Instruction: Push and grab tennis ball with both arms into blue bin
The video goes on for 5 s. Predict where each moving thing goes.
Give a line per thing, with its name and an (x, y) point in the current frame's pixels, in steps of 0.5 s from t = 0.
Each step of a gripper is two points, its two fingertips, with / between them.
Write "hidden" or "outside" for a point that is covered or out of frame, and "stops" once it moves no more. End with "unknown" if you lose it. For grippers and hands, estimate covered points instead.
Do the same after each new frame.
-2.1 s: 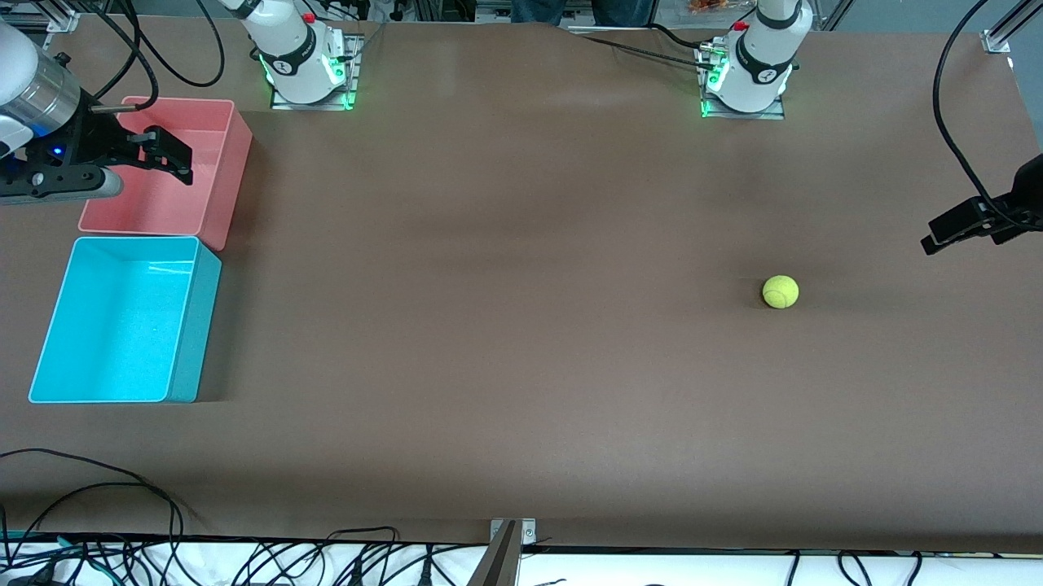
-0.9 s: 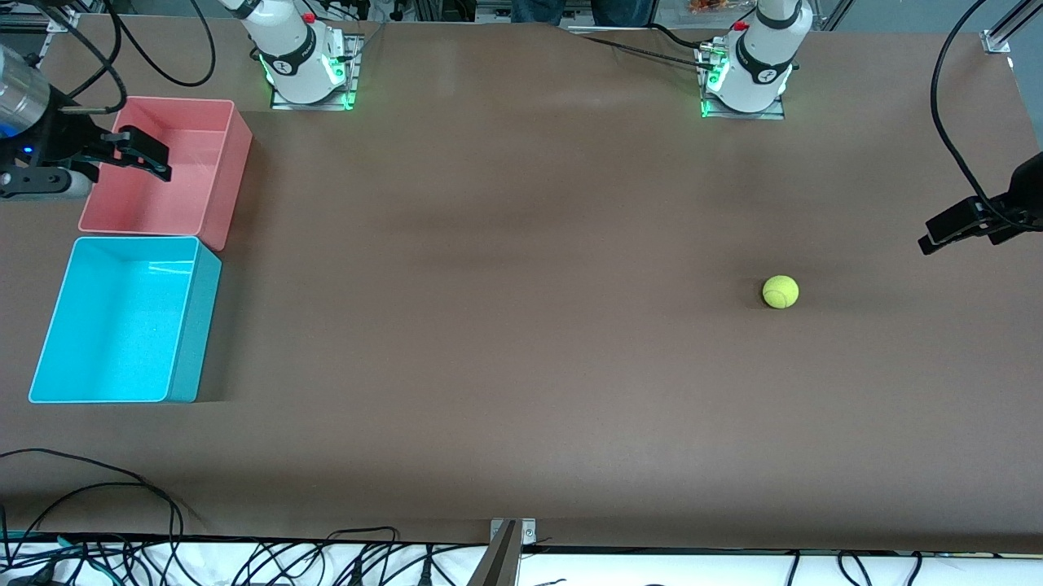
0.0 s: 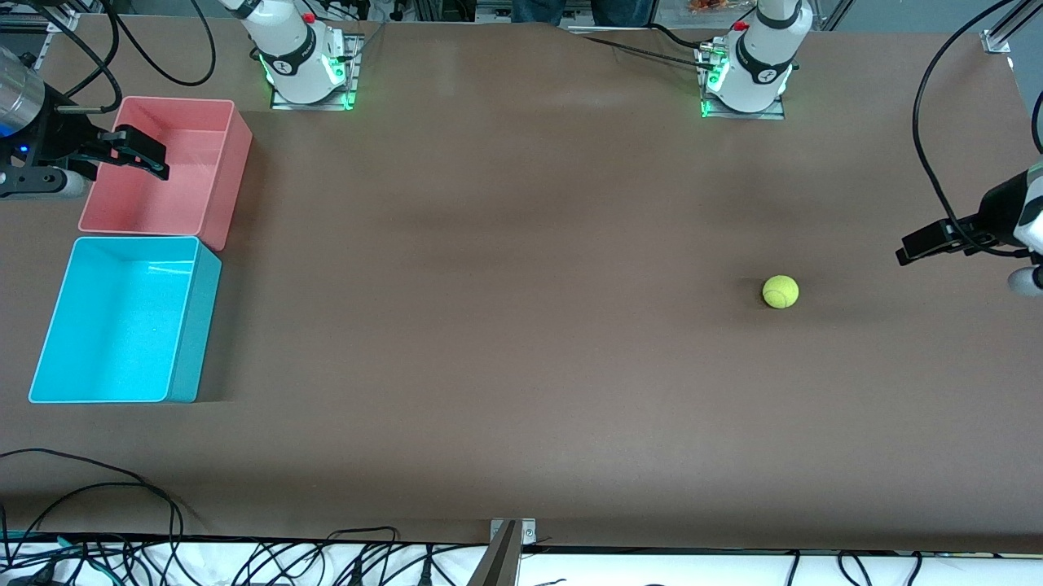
robot's left gripper: (901, 258)/(961, 249) (897, 261)/(956, 252) (908, 260)/(932, 257) (906, 260)/(933, 256) (896, 260)/(956, 251) (904, 260)/(936, 256) (913, 257)/(914, 257) (893, 255)/(894, 254) (859, 283)/(859, 283) (829, 291)/(829, 290) (818, 296)/(818, 295)

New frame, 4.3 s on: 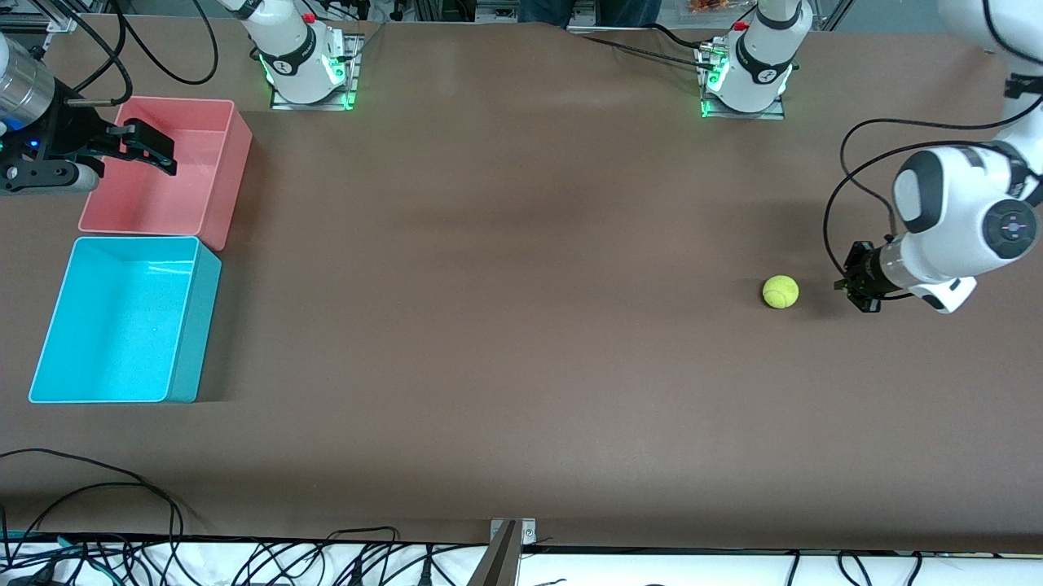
yellow tennis ball: (781, 291) (781, 291) (781, 291) (732, 297) (651, 307) (569, 317) (452, 337) (341, 355) (257, 372) (217, 382) (215, 387)
robot's left gripper: (837, 287)/(837, 287) (822, 296)/(822, 296) (840, 292)/(840, 292) (865, 285)/(865, 285) (755, 282)/(755, 282) (826, 292)/(826, 292) (873, 304)/(873, 303) (893, 308)/(894, 307) (882, 303)/(912, 294) (879, 304)/(937, 292) (869, 301)/(924, 292)

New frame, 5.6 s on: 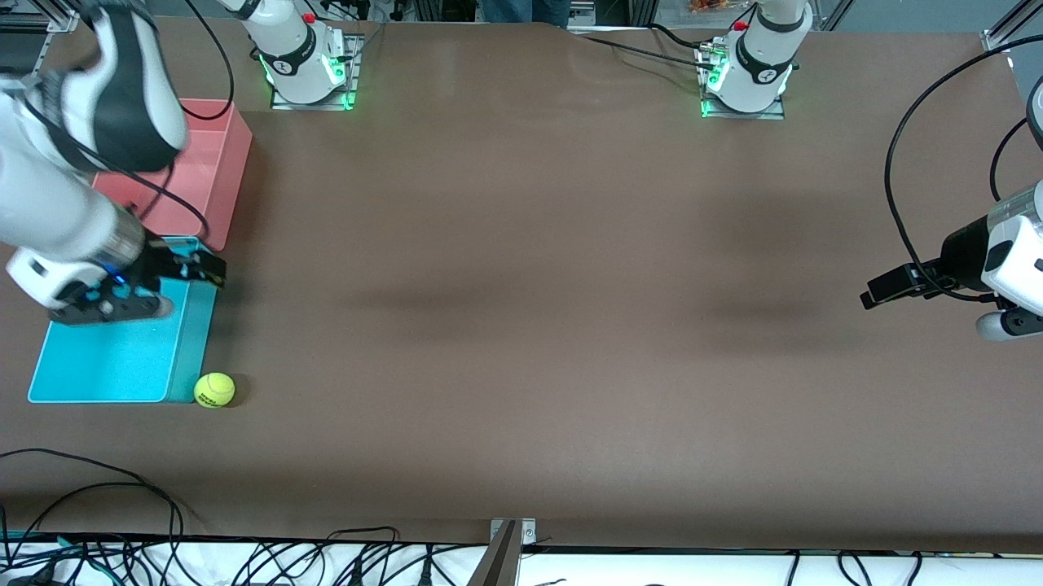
yellow tennis ball: (214, 389) (214, 389) (214, 389) (214, 389) (214, 389) hidden hidden hidden (217, 348) (158, 306) (140, 288)
robot's right gripper: (161, 288)/(220, 283) (193, 353)/(248, 335) (199, 389)/(243, 357) (198, 406)/(234, 371) (207, 410)/(238, 374) (210, 412)/(230, 386) (211, 415)/(232, 388) (216, 399)/(243, 375) (209, 363)/(240, 345) (150, 308)/(179, 292) (140, 303)/(165, 287)

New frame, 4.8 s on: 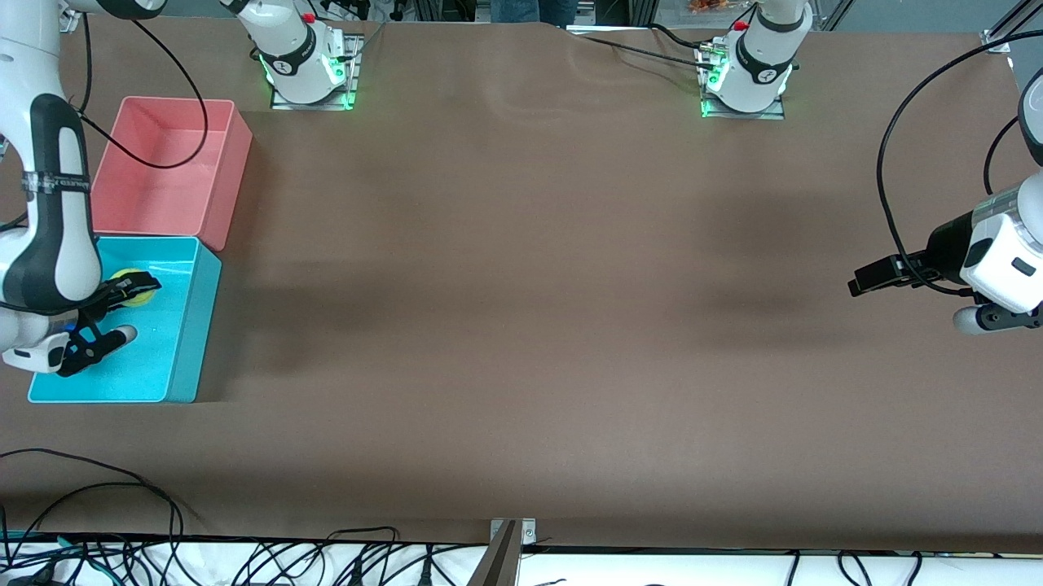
yellow tennis ball: (132, 288) (152, 288) (160, 285) (166, 282) stops
robot's left gripper: (853, 288)/(908, 281) (856, 289)/(911, 281) (855, 288)/(910, 281) (853, 288)/(909, 281) (853, 288)/(909, 281) (872, 290)/(935, 283) (886, 286)/(949, 281) (901, 283)/(966, 278) (893, 238)/(956, 232) (870, 231)/(932, 226) (879, 227)/(943, 221)
robot's right gripper: (132, 299)/(158, 283) (149, 297)/(173, 282) (156, 293)/(179, 279) (150, 296)/(182, 275) (123, 293)/(158, 268) (106, 261)/(156, 241) (149, 238)/(208, 228) (108, 195)/(170, 190) (51, 198)/(109, 201) (71, 200)/(131, 206) (73, 191)/(136, 197)

